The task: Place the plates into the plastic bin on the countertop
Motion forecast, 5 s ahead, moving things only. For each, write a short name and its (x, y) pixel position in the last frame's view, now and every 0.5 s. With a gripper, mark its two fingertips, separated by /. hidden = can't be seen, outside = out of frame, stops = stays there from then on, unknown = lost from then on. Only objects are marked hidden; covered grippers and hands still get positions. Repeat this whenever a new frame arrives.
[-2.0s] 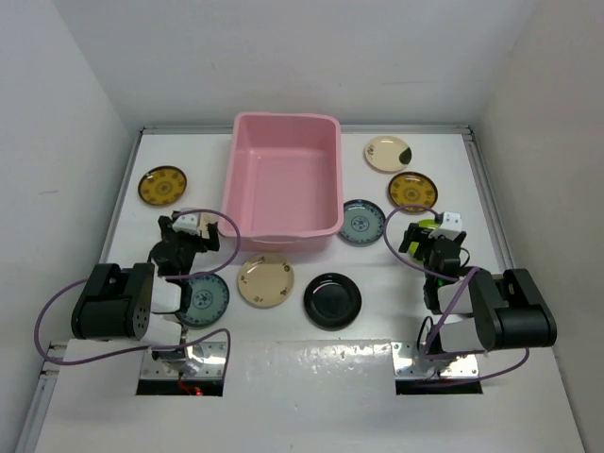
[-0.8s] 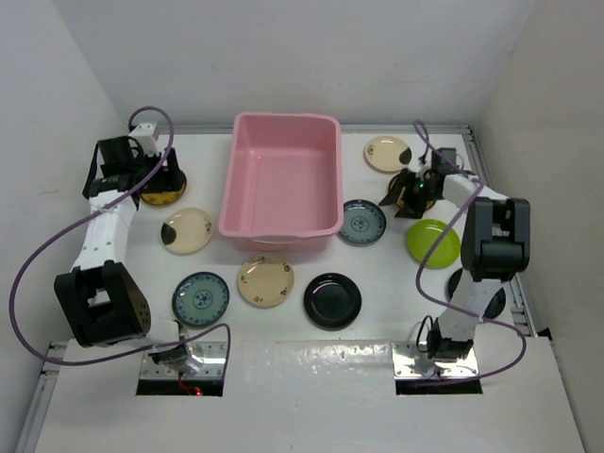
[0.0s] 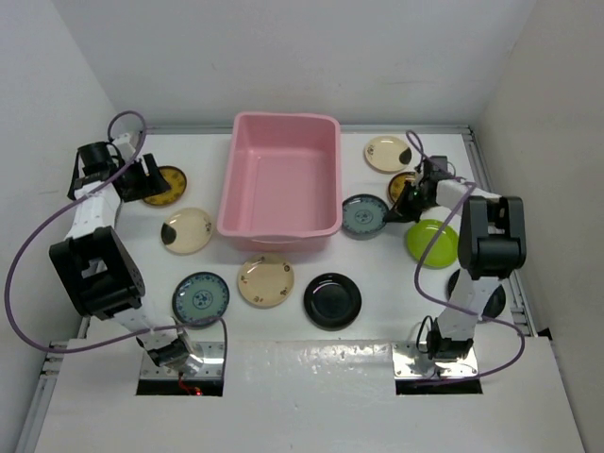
blue patterned plate: (365, 215) (300, 150) (275, 190) (274, 189) (273, 190) (272, 191) (273, 191) (274, 192) (276, 192) hidden hidden
yellow patterned plate: (162, 186) (162, 186) (163, 186) (167, 183) (169, 173) (171, 161) (221, 164) (274, 170) (273, 190) (276, 199) (276, 199)
robot's left gripper: (148, 191)/(168, 186) (131, 198)/(147, 188) (133, 198)/(147, 186) (146, 190)/(146, 190) (152, 187)/(152, 187) (149, 164)/(149, 164) (149, 108)/(149, 108) (257, 150)/(257, 150) (257, 173)/(262, 175) (254, 144)/(270, 152) (170, 126)/(192, 130)
robot's right gripper: (388, 218)/(388, 218) (347, 113)/(347, 113) (295, 185)/(296, 185) (285, 176)/(305, 179) (294, 163)/(315, 166) (311, 168)/(331, 172) (314, 166)/(334, 171) (354, 165)/(374, 173) (364, 176)/(385, 184) (361, 238)/(381, 243) (351, 293)/(359, 294)

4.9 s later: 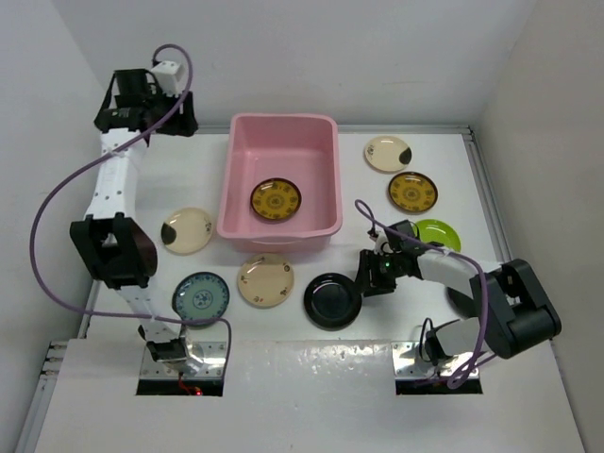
black plate: (332, 301) (330, 295) (358, 195) (305, 169) (275, 180) (275, 193) stops
cream plate with dark patch: (187, 231) (187, 231) (187, 231) (187, 231) (187, 231) (187, 231) (179, 231) (182, 227) (172, 199) (239, 162) (271, 172)
robot's left gripper: (177, 122)/(198, 126) (161, 140)/(184, 142) (148, 141)/(171, 142) (140, 142)/(163, 143) (131, 176)/(153, 174) (131, 194)/(153, 191) (146, 228)/(167, 225) (164, 223)/(164, 223) (150, 189)/(150, 189) (185, 115)/(185, 115) (258, 167)/(258, 167)
robot's right gripper: (352, 293)/(363, 295) (354, 287)/(354, 287) (386, 190)/(386, 190) (347, 141)/(347, 141) (296, 181)/(296, 181) (292, 179)/(309, 181) (282, 172)/(305, 168) (288, 147)/(314, 142) (341, 147)/(364, 151) (379, 166)/(401, 175) (397, 173)/(419, 184)

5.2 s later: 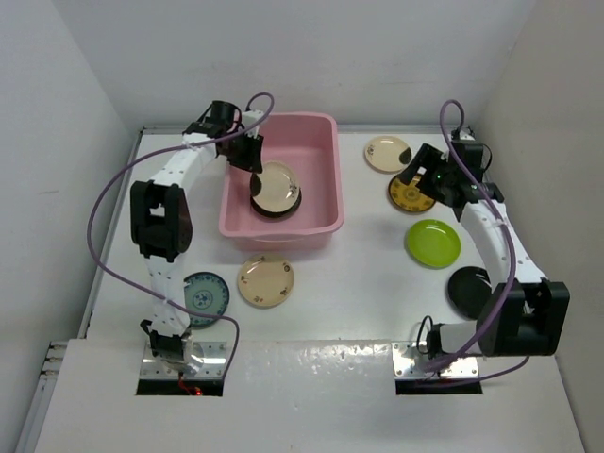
lime green plate: (433, 243) (433, 243) (433, 243) (411, 239) (391, 224) (375, 163) (294, 134) (272, 181) (276, 194) stops
robot's left gripper: (255, 168)/(262, 170) (250, 139)/(267, 150) (216, 133)/(235, 141) (200, 131)/(221, 137) (196, 131)/(217, 137) (176, 135)/(198, 140) (147, 151)/(170, 152) (146, 156)/(169, 156) (147, 155)/(169, 155) (141, 169)/(165, 169) (131, 209)/(157, 209)
robot's right gripper: (402, 176)/(426, 189) (437, 239)/(451, 260) (455, 228)/(469, 248) (434, 243)/(438, 247) (411, 234)/(411, 234) (422, 173)/(422, 173) (309, 142)/(309, 142) (293, 174)/(295, 175) (286, 171)/(305, 171) (316, 226)/(336, 223) (306, 284)/(320, 284)

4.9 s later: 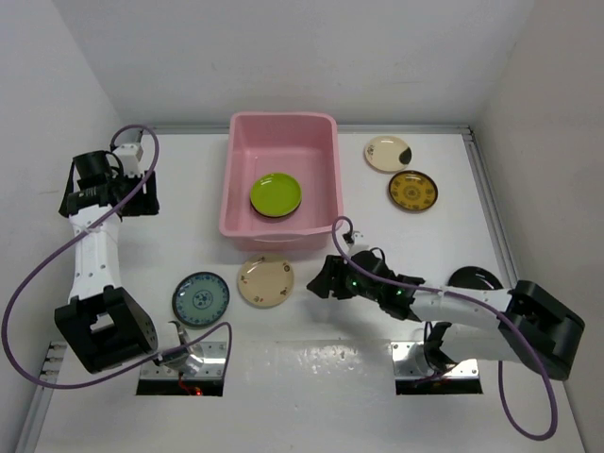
cream plate with small motifs: (265, 280) (265, 280) (263, 280) (265, 296) (248, 242) (272, 183) (275, 192) stops
blue patterned plate: (201, 299) (201, 299) (201, 299) (201, 299) (201, 299) (201, 299) (201, 299) (201, 299) (205, 300) (166, 245) (174, 148)
robot's left gripper: (131, 206)/(157, 205) (129, 211)/(155, 211) (127, 206)/(153, 208) (131, 209)/(156, 212) (161, 252)/(179, 262) (176, 264)/(187, 277) (177, 271)/(187, 284) (185, 273)/(191, 284) (195, 284)/(195, 284) (147, 236)/(147, 236) (152, 138)/(152, 138)
robot's right gripper: (309, 285)/(325, 284) (296, 289)/(306, 290) (287, 284)/(289, 285) (292, 292)/(292, 292) (274, 237)/(274, 237) (298, 174)/(298, 174) (289, 186)/(306, 189) (288, 176)/(312, 176) (299, 175)/(325, 174) (315, 171)/(342, 171) (339, 167)/(366, 171)

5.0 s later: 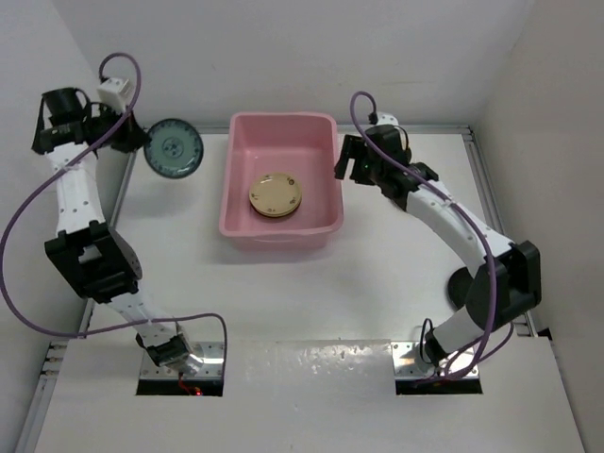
blue patterned plate: (174, 148) (252, 172) (274, 189) (276, 193) (276, 193) (276, 193) (276, 193) (276, 193) (276, 193) hidden hidden
black plate: (476, 293) (476, 293) (476, 293) (476, 293) (476, 293) (476, 291) (461, 266) (450, 234) (420, 171) (315, 183) (276, 190)
robot's left gripper: (152, 137)/(152, 137) (251, 156)/(251, 156) (252, 158)/(265, 168) (249, 130)/(263, 142) (226, 126)/(242, 136) (226, 124)/(241, 134) (224, 127)/(239, 137) (215, 131)/(231, 141) (198, 129)/(216, 137) (161, 127)/(181, 131) (150, 131)/(170, 135)
robot's right gripper: (339, 167)/(366, 171) (361, 172)/(388, 179) (380, 180)/(406, 191) (452, 232)/(469, 260) (472, 298)/(475, 330) (472, 298)/(474, 323) (469, 286)/(469, 286) (466, 252)/(466, 252) (442, 183)/(442, 183) (303, 159)/(303, 159) (294, 180)/(307, 181)

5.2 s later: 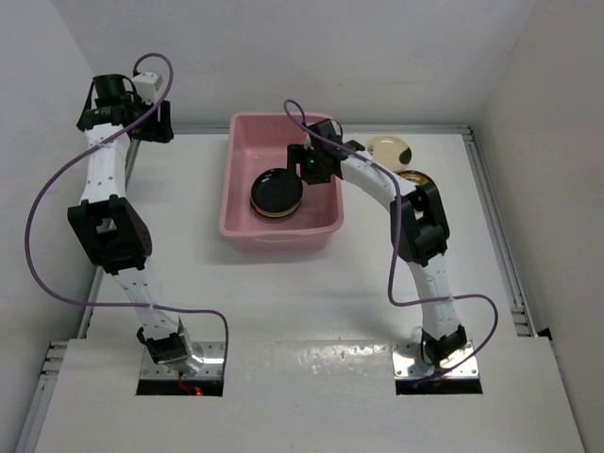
yellow patterned plate: (412, 191) (412, 191) (412, 190) (414, 186) (408, 167) (313, 143) (271, 177) (276, 191) stops
robot's left gripper: (151, 131)/(171, 135) (151, 133)/(171, 137) (154, 141)/(175, 146) (154, 144)/(175, 149) (154, 142)/(175, 146) (154, 140)/(175, 145) (153, 141)/(174, 145) (154, 143)/(175, 148) (154, 145)/(175, 150) (151, 154)/(172, 158) (148, 156)/(168, 159)
robot's right gripper: (288, 181)/(308, 181) (372, 117)/(396, 129) (427, 201)/(435, 215) (427, 201)/(427, 201) (431, 181)/(431, 181) (305, 134)/(305, 134) (298, 170)/(298, 170) (287, 170)/(310, 168) (417, 126)/(424, 139) (400, 160)/(405, 173) (395, 162)/(395, 162)

